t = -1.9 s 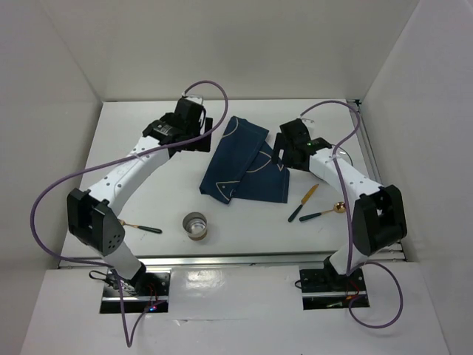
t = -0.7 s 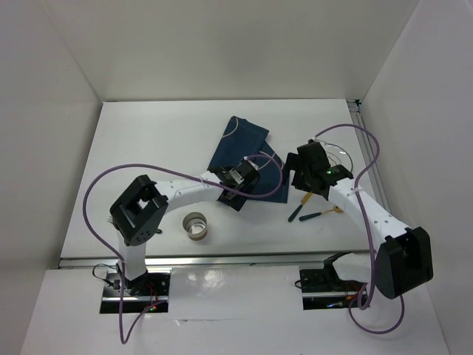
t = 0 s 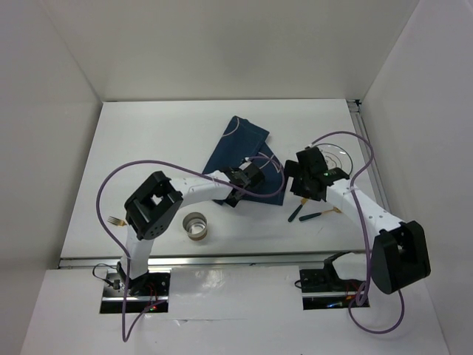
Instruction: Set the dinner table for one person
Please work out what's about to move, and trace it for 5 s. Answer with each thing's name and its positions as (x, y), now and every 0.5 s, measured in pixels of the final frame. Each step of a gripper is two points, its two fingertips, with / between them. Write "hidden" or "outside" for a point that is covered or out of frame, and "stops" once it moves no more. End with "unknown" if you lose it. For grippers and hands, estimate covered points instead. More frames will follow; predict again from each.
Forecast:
navy fish placemat: (244, 163) (242, 163) (241, 162) (237, 160) (224, 143) (221, 153) (220, 167) (219, 171) (217, 168) (214, 161) (218, 165)
robot's left gripper: (217, 192)/(226, 199) (212, 191)/(220, 196) (216, 187)/(217, 187) (217, 159)/(218, 160) (173, 115)/(173, 114) (173, 117)/(173, 117) (166, 162)/(167, 162) (164, 164)/(165, 163) (164, 163)/(164, 162) (160, 161)/(161, 160) (159, 150)/(160, 149)
robot's right gripper: (282, 189)/(304, 195) (275, 195)/(294, 199) (267, 201)/(284, 205) (268, 196)/(268, 196) (273, 143)/(273, 143) (278, 150)/(278, 150) (270, 201)/(286, 205) (258, 216)/(267, 224) (250, 207)/(257, 217) (260, 194)/(260, 194) (265, 169)/(265, 169)

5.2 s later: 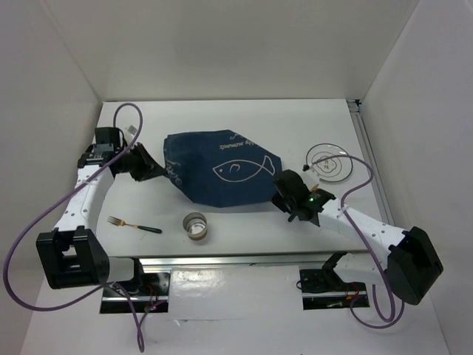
navy fish placemat: (221, 169) (225, 177) (221, 172) (218, 162) (220, 152) (224, 133) (227, 111) (220, 153) (222, 161) (224, 168) (225, 174)
robot's left gripper: (165, 172)/(166, 172) (170, 186)/(171, 185) (168, 185)/(169, 185) (159, 150)/(160, 149) (151, 122)/(151, 122) (159, 92)/(159, 92) (161, 118)/(161, 117) (153, 157)/(156, 154) (182, 166)/(182, 166) (183, 187)/(183, 187) (182, 194)/(182, 194)
robot's right gripper: (274, 198)/(274, 198) (273, 221)/(281, 229) (271, 211)/(271, 212) (268, 166)/(268, 166) (283, 141)/(283, 141) (288, 87)/(288, 87) (286, 105)/(286, 105) (269, 179)/(280, 183) (258, 168)/(258, 168) (262, 183)/(262, 183) (262, 184)/(262, 184)

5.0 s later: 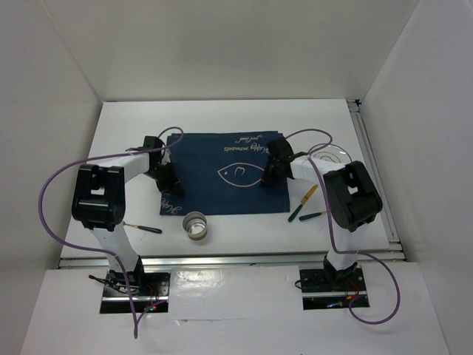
metal cup: (195, 226) (195, 226) (195, 226) (202, 208) (223, 159) (252, 135) (261, 138) stops
white patterned plate: (329, 162) (329, 162) (329, 162) (329, 162) (329, 162) (329, 162) (329, 162) (329, 162) (329, 162) (327, 160) (322, 152)
robot's left gripper: (182, 194)/(182, 194) (177, 187)/(177, 187) (163, 149)/(167, 148) (144, 147)/(149, 144) (144, 156)/(149, 153) (146, 165)/(151, 163) (146, 171)/(153, 167) (147, 174)/(156, 169) (150, 172)/(159, 167) stops
robot's right gripper: (262, 185)/(262, 185) (261, 184)/(265, 185) (202, 187)/(224, 182) (197, 225)/(207, 218) (225, 172)/(226, 172) (273, 132)/(273, 132) (263, 137)/(281, 140) (298, 128)/(317, 138) (333, 177)/(340, 196) (331, 172)/(336, 186) (333, 168)/(333, 168)

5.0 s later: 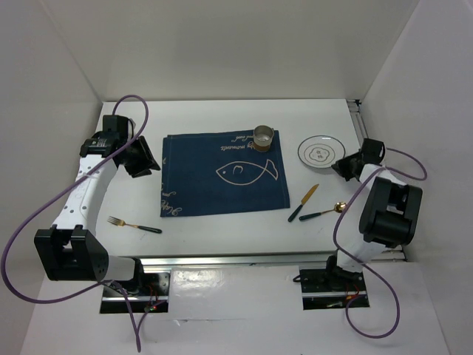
white patterned plate: (321, 152) (327, 155) (327, 166) (329, 175) (329, 178) (330, 178) (330, 178) (330, 175) (329, 166) (309, 141) (228, 154)
robot's left gripper: (150, 172)/(159, 167) (153, 173)/(162, 168) (153, 171)/(162, 166) (154, 171)/(163, 167) (156, 172)/(165, 167) (157, 172)/(166, 168) (157, 172)/(166, 168) (157, 172)/(166, 168) (157, 170)/(166, 166) (155, 170)/(165, 165) (133, 194)/(153, 179)
robot's right gripper: (334, 166)/(334, 166) (342, 153)/(342, 153) (334, 173)/(334, 173) (329, 181)/(334, 192) (333, 182)/(339, 194) (327, 190)/(332, 202) (323, 188)/(326, 200) (326, 189)/(326, 196) (332, 190)/(332, 190) (320, 155)/(320, 155) (246, 168)/(246, 168)

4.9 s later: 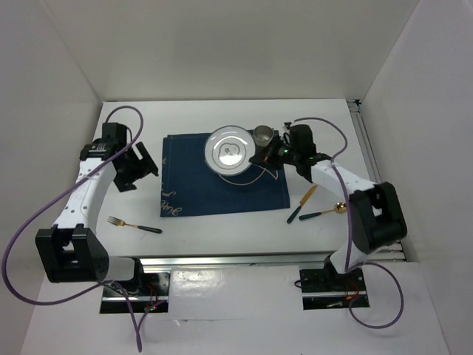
white patterned plate: (230, 150) (222, 168) stops
gold fork with dark handle: (135, 226) (135, 226) (135, 226) (136, 220) (152, 172) (178, 163) (180, 175) stops
gold knife with dark handle: (302, 204) (302, 204) (302, 204) (302, 204) (302, 204) (302, 204) (302, 204) (302, 204) (302, 200) (285, 182) (261, 173)
robot's left gripper: (136, 187)/(156, 174) (138, 219)/(156, 203) (143, 235)/(159, 219) (150, 229)/(150, 229) (163, 177)/(163, 177) (179, 177)/(179, 177) (178, 188)/(182, 189) (168, 176)/(188, 176) (165, 172)/(186, 171) (162, 165)/(183, 163) (158, 167)/(179, 165)
robot's right gripper: (252, 160)/(252, 160) (239, 175)/(240, 176) (236, 161)/(251, 173) (242, 165)/(258, 176) (255, 169)/(274, 178) (293, 184)/(308, 195) (296, 205)/(311, 216) (288, 212)/(299, 219) (292, 216)/(294, 218) (267, 183)/(271, 184) (256, 185)/(262, 185)

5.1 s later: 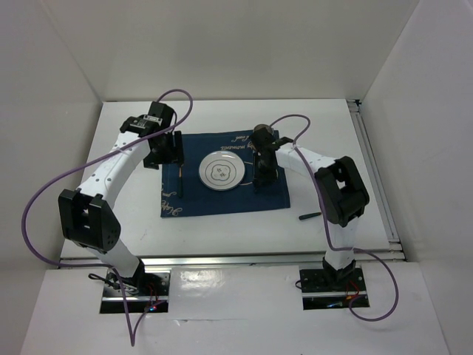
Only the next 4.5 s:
gold spoon with dark handle: (324, 212) (324, 212) (324, 212) (324, 212) (322, 207) (311, 191) (286, 171) (273, 176) stops
robot's right gripper: (255, 185)/(262, 185) (260, 183)/(271, 185) (303, 208)/(317, 220) (305, 209)/(315, 219) (309, 210)/(314, 215) (311, 204)/(314, 206) (274, 184)/(277, 184) (263, 182)/(280, 183) (303, 158)/(326, 169) unknown

